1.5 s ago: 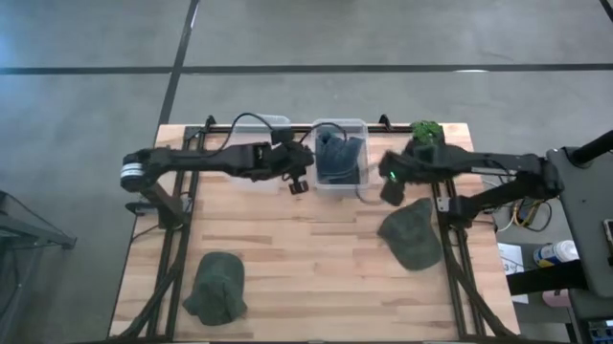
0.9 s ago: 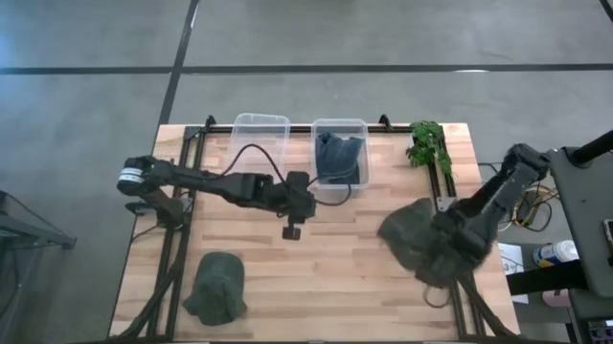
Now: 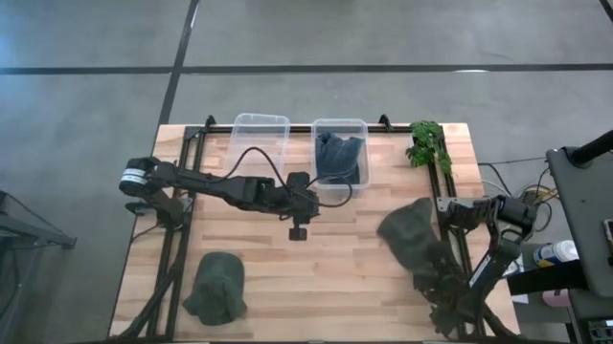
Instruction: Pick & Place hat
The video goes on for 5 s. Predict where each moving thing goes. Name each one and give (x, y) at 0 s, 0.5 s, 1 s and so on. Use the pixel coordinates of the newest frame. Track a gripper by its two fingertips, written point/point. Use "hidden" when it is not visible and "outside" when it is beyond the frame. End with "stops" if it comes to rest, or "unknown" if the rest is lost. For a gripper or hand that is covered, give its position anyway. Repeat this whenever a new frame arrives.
dark green cap: (411, 234) (398, 233) (385, 231) (379, 226) (366, 228) (351, 237) (341, 244) (339, 244) (336, 245) (326, 247) (316, 248)
robot's left gripper: (320, 206)/(319, 213) (320, 206)/(320, 213) (323, 205)/(324, 212) (320, 208)/(321, 216) (314, 231)/(315, 238) (334, 235)/(335, 243) (343, 244)/(343, 251) (333, 241)/(333, 249) (323, 235)/(323, 242) (294, 227)/(294, 234) (283, 214)/(284, 222)
robot's right gripper: (425, 265)/(425, 252) (417, 247)/(418, 238) (411, 242)/(412, 242) (413, 210)/(413, 209) (405, 215)/(405, 215) (382, 226)/(382, 226) (364, 241)/(364, 241) (360, 238)/(361, 238) (361, 235)/(361, 235) (355, 236)/(355, 236) (348, 236)/(348, 236)

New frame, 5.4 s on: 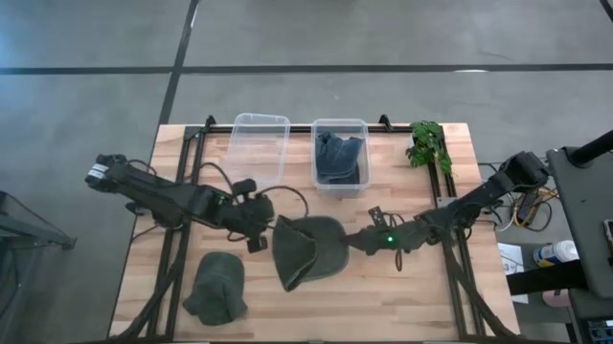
dark green cap: (308, 249) (290, 239) (286, 219) (288, 207) (289, 205) (288, 206) (287, 207) (283, 177) (261, 149) (253, 140) (255, 147)
robot's left gripper: (273, 212)/(274, 219) (253, 197)/(257, 203) (242, 188)/(245, 193) (242, 186)/(245, 192) (244, 188)/(247, 193) (244, 189)/(247, 194) (244, 189)/(247, 194) (247, 186)/(250, 191) (245, 186)/(246, 191) (230, 178)/(229, 184) (227, 176)/(226, 181)
robot's right gripper: (338, 238)/(338, 238) (319, 228)/(319, 228) (313, 205)/(313, 205) (314, 195)/(314, 195) (314, 199)/(314, 198) (315, 196)/(315, 196) (313, 198)/(314, 197) (307, 169)/(307, 169) (280, 148)/(280, 148) (277, 133)/(277, 133) (269, 141)/(269, 140)

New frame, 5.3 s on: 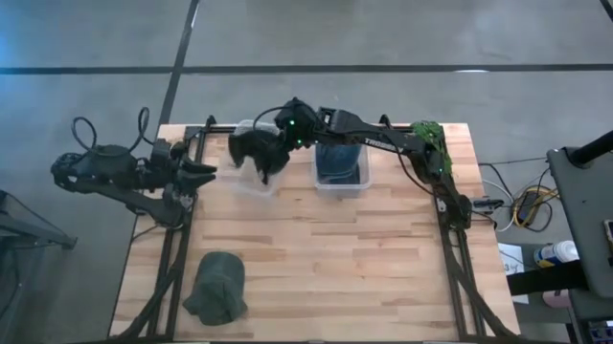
dark green cap: (257, 152) (265, 194) (288, 204) (300, 220) stops
clear plastic bin: (255, 158) (263, 201) (288, 209) (298, 221) stops
robot's left gripper: (230, 176)/(230, 182) (240, 185)/(241, 191) (231, 213)/(234, 217) (258, 206)/(261, 209) (260, 198)/(264, 201) (254, 219)/(256, 224) (219, 243)/(219, 249) (218, 246)/(218, 251) (227, 243)/(227, 247) (225, 249)/(225, 253) (225, 250)/(225, 255)
robot's right gripper: (277, 138)/(277, 137) (281, 172)/(282, 171) (297, 182)/(297, 181) (298, 204)/(298, 204) (282, 190)/(281, 181) (303, 189)/(303, 179) (316, 219)/(315, 209) (329, 252)/(328, 240) (335, 266)/(336, 255) (346, 275)/(348, 263) (359, 278)/(362, 268)

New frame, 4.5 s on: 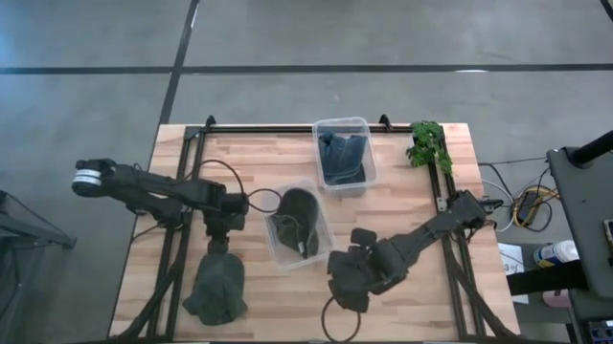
dark green cap: (296, 221) (296, 221) (295, 223) (295, 225) (296, 227) (297, 228) (298, 228) (299, 232) stops
dark green cap: (216, 290) (216, 292) (213, 301) (212, 305) (212, 304) (212, 313) (212, 313) (212, 313) (212, 316) (216, 313) (228, 300)
clear plastic bin: (298, 225) (298, 225) (298, 227) (298, 229) (299, 231) (299, 232) (300, 233) (302, 236) stops
robot's left gripper: (225, 249)/(225, 253) (225, 250)/(225, 255) (214, 267)/(214, 270) (213, 267)/(213, 271) (222, 259)/(222, 264) (215, 271)/(214, 275) (220, 267)/(219, 271) (211, 274)/(210, 278) (215, 279)/(213, 284) (209, 288)/(208, 289) (208, 290)/(208, 290)
robot's right gripper: (346, 275)/(348, 263) (359, 278)/(362, 268) (369, 274)/(371, 263) (366, 265)/(369, 255) (364, 261)/(367, 251) (365, 262)/(367, 252) (364, 261)/(367, 251) (365, 260)/(367, 251) (364, 259)/(366, 249) (363, 257)/(366, 247) (361, 250)/(364, 240)

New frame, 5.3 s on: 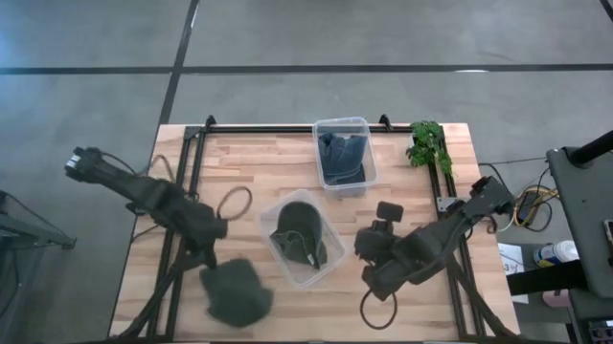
dark green cap: (300, 233) (305, 230) (310, 227) stops
dark green cap: (236, 292) (268, 249) (300, 206) (323, 182) (330, 184) (337, 200) (341, 203) (334, 200) (320, 188) (298, 142) (295, 125)
clear plastic bin: (303, 238) (309, 235) (314, 232) stops
robot's left gripper: (215, 270)/(215, 270) (237, 213)/(237, 213) (261, 182)/(261, 182) (298, 192)/(298, 192) (300, 207)/(300, 207) (306, 226)/(306, 226) (321, 226)/(321, 226) (312, 222)/(312, 222) (300, 215)/(300, 215) (285, 167)/(285, 167) (285, 153)/(285, 153)
robot's right gripper: (362, 239)/(364, 230) (368, 223)/(371, 215) (369, 227)/(373, 220) (400, 185)/(403, 184) (393, 166)/(394, 166) (357, 169)/(357, 169) (332, 198)/(333, 197) (324, 205)/(324, 204) (346, 187)/(346, 186) (347, 186)/(349, 184) (327, 145)/(332, 146)

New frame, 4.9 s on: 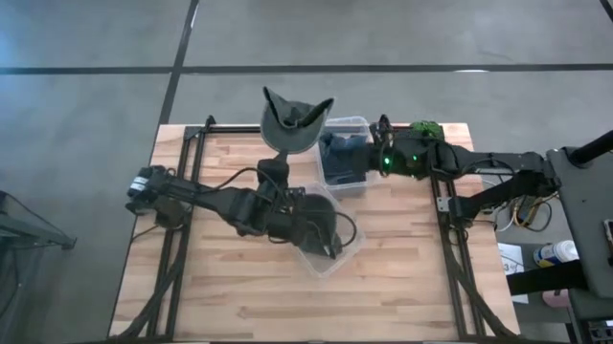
dark green cap: (313, 226) (313, 226) (313, 226) (313, 226) (313, 226) (313, 226) (313, 227) hidden (308, 241) (300, 221) (295, 201)
dark green cap: (294, 122) (297, 135) (298, 138) (301, 135) (328, 155) (334, 208) (328, 232) (325, 248) (312, 239) (303, 220) (298, 199)
clear plastic bin: (318, 230) (318, 230) (318, 230) (318, 230) (318, 230) (318, 231) (317, 235) (314, 246) (306, 241) (296, 220) (292, 199)
robot's left gripper: (284, 151)/(284, 151) (288, 161)/(288, 161) (293, 163)/(293, 163) (298, 169)/(299, 172) (282, 198)/(283, 204) (277, 210)/(277, 216) (300, 237)/(299, 242) (311, 237)/(310, 242) (298, 231)/(299, 236) (278, 205)/(278, 210) (267, 184)/(268, 189)
robot's right gripper: (329, 151)/(334, 151) (313, 146)/(319, 149) (310, 148)/(314, 150) (321, 143)/(321, 143) (358, 158)/(358, 158) (352, 194)/(352, 193) (345, 212)/(345, 211) (338, 228)/(338, 227) (317, 222)/(317, 214) (321, 211)/(322, 200) (331, 210)/(331, 198)

